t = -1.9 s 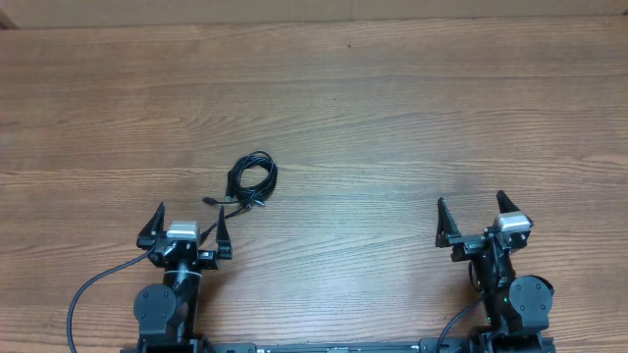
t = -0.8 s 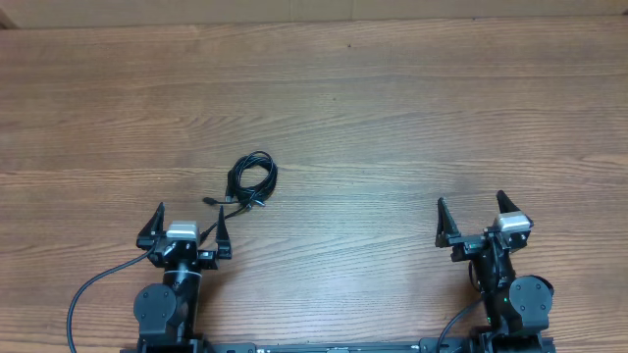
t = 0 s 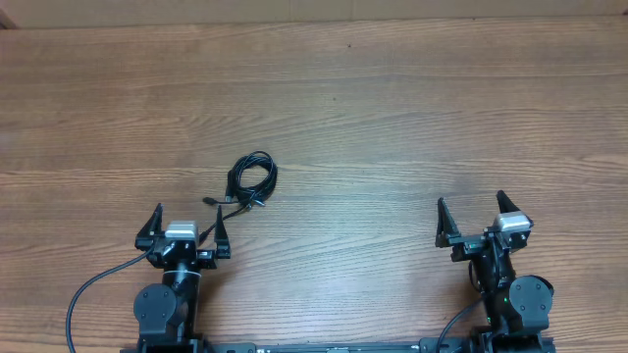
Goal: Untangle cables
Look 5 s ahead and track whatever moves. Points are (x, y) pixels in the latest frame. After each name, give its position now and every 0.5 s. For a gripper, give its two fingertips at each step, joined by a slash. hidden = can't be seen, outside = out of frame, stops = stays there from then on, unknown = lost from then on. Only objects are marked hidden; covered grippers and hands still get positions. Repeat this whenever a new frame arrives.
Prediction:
robot's left gripper: (164, 206)/(218, 208) (167, 205)/(221, 208) (167, 205)/(221, 208) (167, 205)/(221, 208) (167, 205)/(221, 209) (168, 209)/(221, 210) (163, 209)/(217, 210) (165, 202)/(219, 201) (182, 174)/(234, 177) (203, 179)/(240, 171) (188, 181)/(216, 167)

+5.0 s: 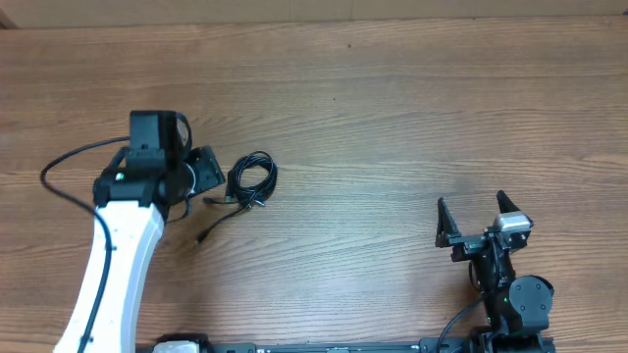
coiled black cable bundle: (250, 182) (250, 182) (251, 181) (262, 177) (299, 192) (329, 205) (326, 208) (328, 205) (346, 186) (365, 194) (381, 200)
robot's left gripper: (188, 181)/(216, 167) (209, 179)/(237, 168) (225, 181)/(236, 176) (253, 172)/(254, 171) (302, 176)/(303, 176) (316, 188)/(317, 189) (312, 191)/(313, 191) (312, 190)/(313, 190) (332, 170)/(333, 170) (358, 176)/(359, 176) (371, 183)/(372, 183)
robot's right gripper: (445, 199)/(498, 193) (445, 199)/(498, 193) (445, 199)/(498, 193) (445, 199)/(498, 193) (445, 199)/(498, 193) (445, 199)/(498, 193) (445, 199)/(498, 193) (439, 201)/(491, 191) (406, 231)/(419, 218) (420, 213)/(422, 217) (416, 211)/(419, 217)

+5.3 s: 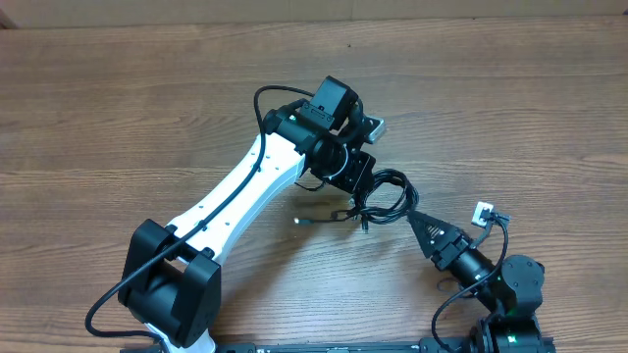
coiled black cable bundle: (381, 199) (381, 208) (392, 211) (403, 209) (407, 206) (402, 207) (393, 209) (394, 200) (397, 187) (414, 192) (426, 198)
robot's left gripper: (370, 183)/(371, 184) (374, 198)/(375, 198) (339, 187)/(381, 192) (338, 188)/(379, 170) (370, 201)/(403, 166) (395, 226)/(419, 187) (395, 218)/(411, 183) (403, 195)/(404, 194) (404, 172)/(405, 170) (422, 187)/(423, 185) (431, 196)/(432, 194)
robot's right gripper: (411, 214)/(417, 214) (410, 214)/(412, 212) (414, 212)/(414, 212) (446, 200)/(446, 200) (445, 202)/(445, 202) (441, 203)/(441, 203) (430, 204)/(430, 204) (425, 210)/(425, 211) (421, 212)/(421, 220) (429, 203)/(431, 213) (432, 201)/(433, 208)

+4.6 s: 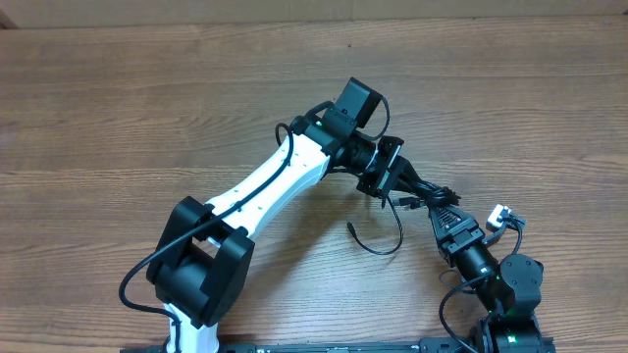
coiled black cable bundle: (419, 195) (428, 199) (433, 202) (428, 179) (420, 171) (412, 162) (404, 154) (413, 169) (418, 178) stops
robot's left gripper: (425, 190)/(426, 188) (433, 199)/(435, 197) (438, 203)/(439, 202) (434, 168)/(435, 167) (416, 151)/(416, 151) (403, 151)/(404, 152) (404, 156)/(404, 157) (412, 177)/(412, 177) (418, 186)/(418, 187) (419, 186)/(419, 187) (419, 170)/(420, 170)
robot's right gripper: (431, 200)/(434, 209) (433, 201)/(435, 207) (437, 201)/(437, 201) (423, 209)/(423, 209) (417, 213)/(418, 218) (418, 207)/(421, 211) (425, 203)/(429, 207) (432, 198)/(436, 203) (433, 198)/(435, 200) (432, 199)/(432, 199) (419, 202)/(419, 202)

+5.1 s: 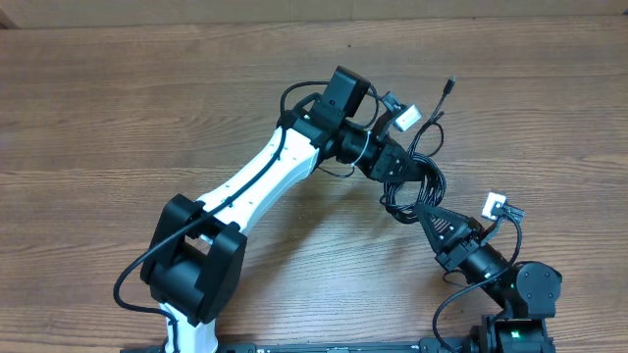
coiled black cable bundle: (416, 178) (417, 186) (373, 149) (387, 157) (394, 165) (397, 173) (401, 167) (393, 165) (385, 170) (379, 172) (366, 172)
robot's left gripper: (420, 172)/(420, 172) (418, 182)/(418, 182) (370, 146)/(370, 146) (377, 150)/(378, 150) (402, 166)/(402, 167) (401, 172)/(401, 172) (405, 156)/(406, 156) (403, 154)/(404, 154) (391, 157)/(393, 158) (384, 156)/(386, 156) (372, 164)/(374, 165)
robot's right gripper: (417, 204)/(417, 204) (417, 208)/(417, 207) (417, 214)/(426, 219) (431, 191)/(447, 192) (415, 180)/(433, 183) (412, 183)/(412, 183) (408, 183)/(409, 183) (396, 187)/(396, 187) (382, 192)/(382, 192) (379, 191)/(379, 191) (380, 197)/(382, 196)

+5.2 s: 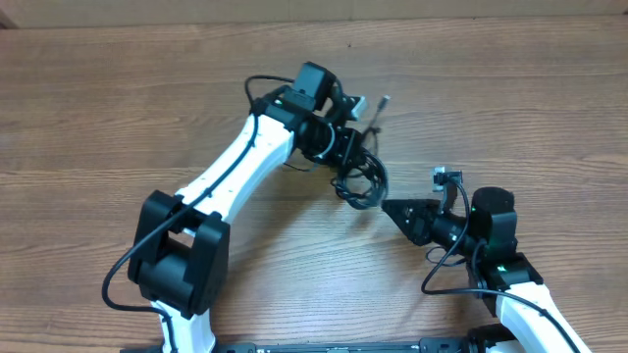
coiled black cable bundle: (361, 173) (361, 166) (343, 170) (339, 172) (338, 169) (338, 166) (343, 165) (345, 169) (352, 175) (354, 174) (346, 176)
robot's left gripper: (361, 159)/(362, 159) (365, 153)/(366, 153) (327, 147)/(360, 150) (314, 158)/(329, 159) (310, 167)/(322, 168) (315, 170)/(320, 170) (320, 169)/(322, 169) (324, 178)/(325, 178) (335, 170)/(335, 170) (336, 173)/(336, 173) (326, 174)/(326, 174)
robot's right gripper: (388, 203)/(392, 203) (392, 196)/(409, 198) (384, 210)/(407, 215) (384, 213)/(408, 219) (384, 215)/(408, 222) (382, 206)/(403, 209) (388, 195)/(411, 200) (385, 202)/(407, 205) (379, 207)/(395, 216) (362, 193)/(377, 195) (363, 176)/(388, 175)

